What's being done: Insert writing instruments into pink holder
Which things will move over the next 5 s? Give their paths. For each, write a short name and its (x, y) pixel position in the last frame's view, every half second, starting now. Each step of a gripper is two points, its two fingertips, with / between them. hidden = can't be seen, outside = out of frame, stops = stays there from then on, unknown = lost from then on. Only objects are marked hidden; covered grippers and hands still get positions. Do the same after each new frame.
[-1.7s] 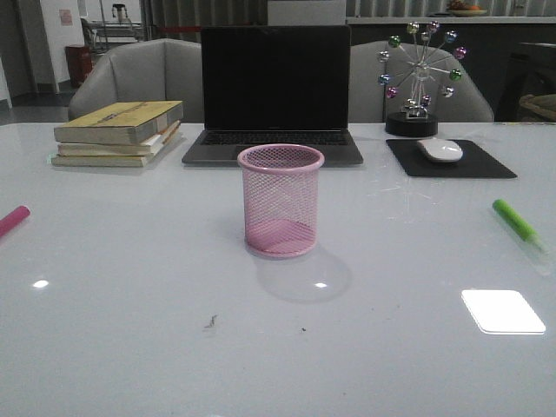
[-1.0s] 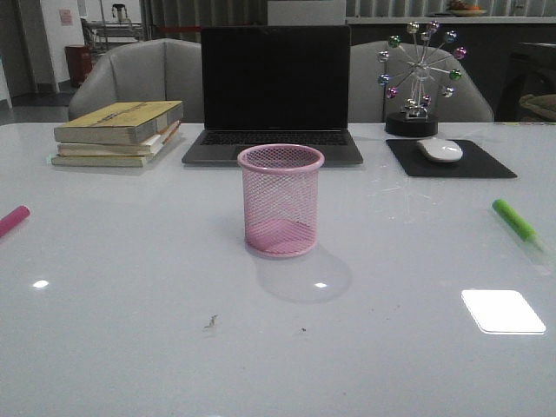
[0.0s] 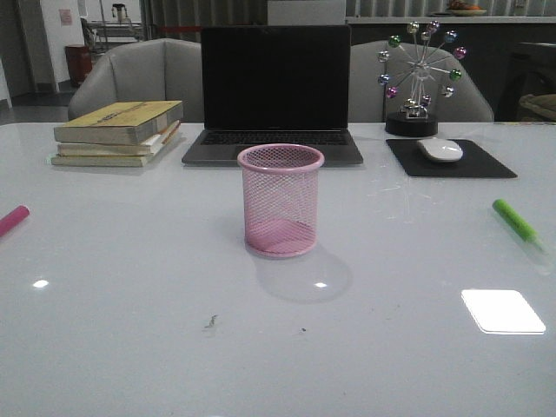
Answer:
robot's right gripper: outside outside outside outside outside outside outside outside outside (516, 186)/(549, 182) (510, 239)/(541, 235)

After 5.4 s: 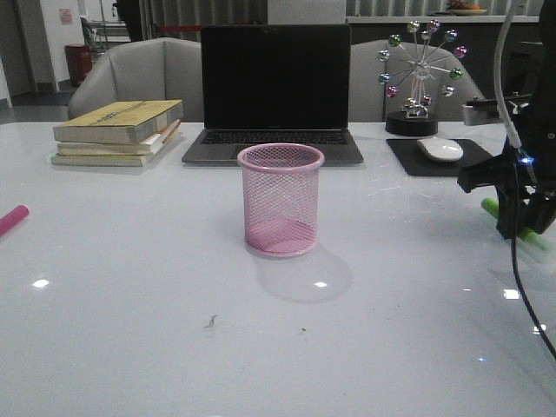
green highlighter pen: (515, 224) (446, 37) (363, 17) (296, 42) (273, 70) (273, 91) (275, 123) (285, 186) stops
robot's right gripper: (506, 243)/(531, 240) (445, 61)/(469, 59) outside (294, 55)/(316, 53) (258, 91)/(280, 90) (265, 116)/(286, 114) (263, 121)/(289, 118) (350, 22)/(373, 17) outside outside outside

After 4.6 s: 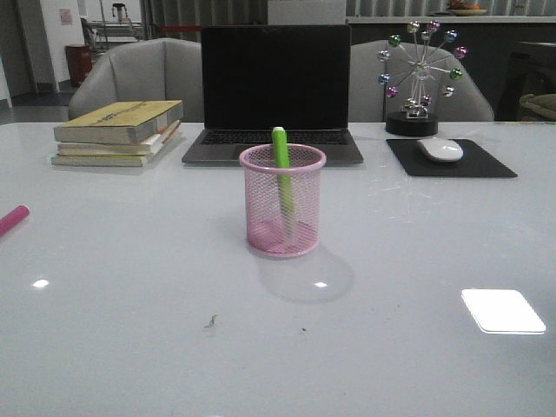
pink highlighter pen: (4, 227) (4, 227) (4, 227) (4, 227) (4, 227) (4, 227) (4, 227) (4, 227) (4, 227) (5, 227) (38, 188)
robot's left gripper: outside outside outside outside outside outside outside/(0, 229) outside outside outside (15, 217)/(33, 218)

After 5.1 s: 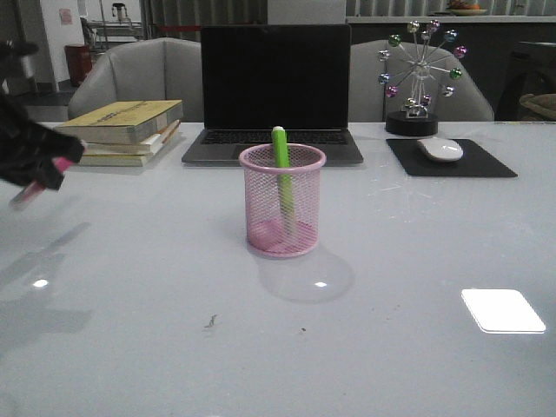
green highlighter pen: (285, 186) (285, 186) (285, 186) (285, 186) (285, 186) (282, 186) (270, 186) stops
pink highlighter pen: (47, 177) (156, 51) (258, 0) (307, 37) (304, 68) (289, 99) (277, 181) stops
robot's left gripper: (41, 182)/(58, 183) (165, 29)/(181, 29) outside (317, 74)/(333, 74) (304, 101)/(320, 102) (281, 99)/(304, 99) (278, 96)/(303, 96) outside outside outside outside

